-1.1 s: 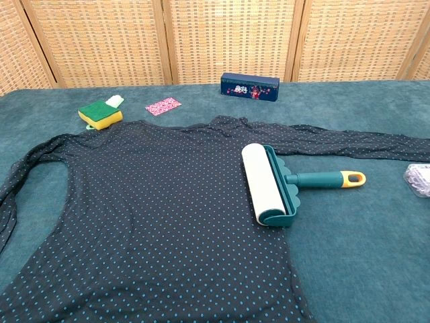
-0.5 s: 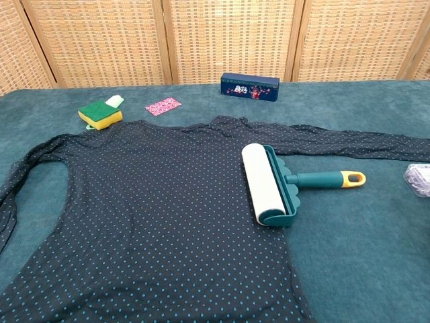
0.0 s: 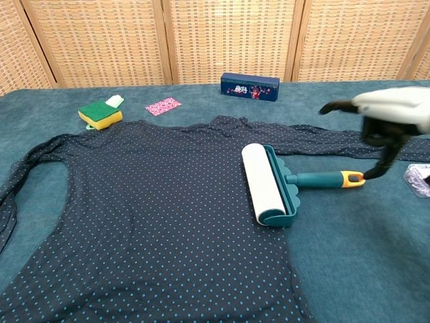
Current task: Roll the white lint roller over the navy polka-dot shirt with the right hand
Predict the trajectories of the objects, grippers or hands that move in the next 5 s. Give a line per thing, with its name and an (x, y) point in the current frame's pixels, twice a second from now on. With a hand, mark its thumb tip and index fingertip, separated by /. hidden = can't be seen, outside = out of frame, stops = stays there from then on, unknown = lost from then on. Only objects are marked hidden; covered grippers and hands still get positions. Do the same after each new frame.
white lint roller with teal handle: (284, 183) (284, 183) (284, 183) (281, 177) (264, 154) (248, 148) (230, 162) (201, 187) (204, 191) (238, 167) (219, 185)
right robot hand: (365, 177)/(320, 112) (323, 194)/(291, 148) (312, 194)/(294, 171) (308, 179)/(296, 165) (293, 146)/(282, 134) (275, 130)/(262, 123) (248, 136)/(235, 131) (218, 161)/(204, 155) (222, 166)/(208, 159) (256, 143)/(242, 136) (238, 161)/(224, 154)

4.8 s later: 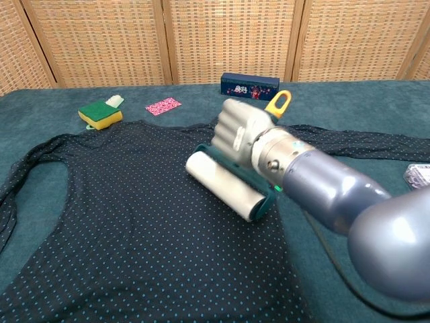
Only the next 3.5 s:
white lint roller with teal handle: (236, 170) (193, 206) (183, 223) (221, 190) (258, 164) (277, 158) (281, 160) (282, 161)
right robot hand: (255, 147)/(241, 141) (211, 181)/(197, 174) (201, 196)/(187, 189) (240, 166)/(226, 159) (278, 142)/(263, 136) (302, 139)/(265, 120) (348, 139)/(296, 88) outside

